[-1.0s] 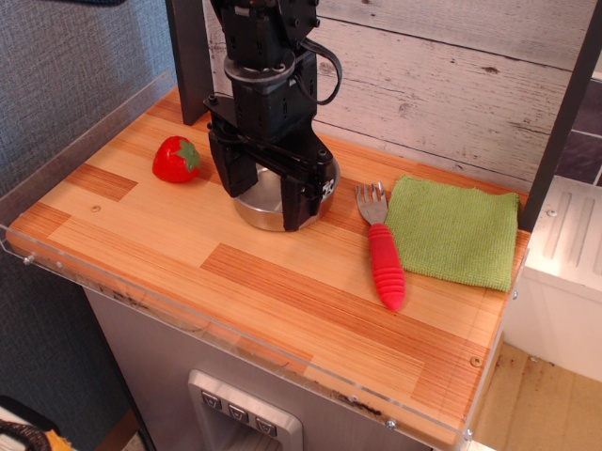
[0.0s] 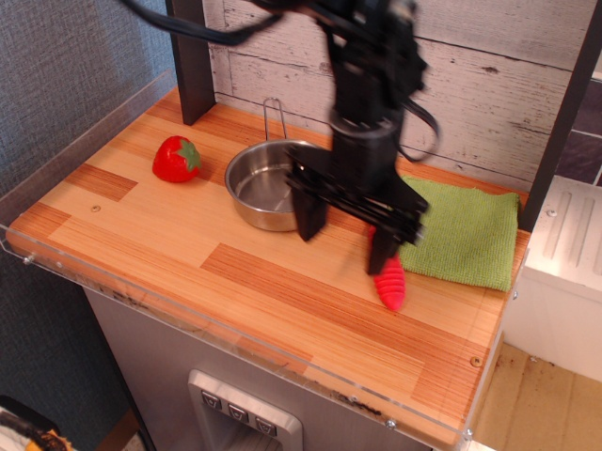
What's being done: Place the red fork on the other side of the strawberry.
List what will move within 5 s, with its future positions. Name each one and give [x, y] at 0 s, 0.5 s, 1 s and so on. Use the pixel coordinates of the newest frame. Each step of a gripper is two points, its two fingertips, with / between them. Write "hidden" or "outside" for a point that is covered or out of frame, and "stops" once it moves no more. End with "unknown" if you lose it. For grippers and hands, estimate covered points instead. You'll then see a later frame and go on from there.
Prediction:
red-handled fork: [383, 247] [383, 247] [385, 248] [389, 249] [378, 230] [329, 187] [224, 165] [138, 156] [116, 143] [126, 160] [104, 177]
black robot gripper: [308, 239]/[375, 273] [338, 273]/[410, 304] [355, 287]/[418, 312] [362, 291]/[411, 312] [347, 277]/[391, 295] [293, 234]/[338, 251] [181, 207]/[217, 226] [91, 193]/[126, 210] [66, 171]/[94, 188] [72, 186]/[97, 205] [52, 199]/[79, 219]

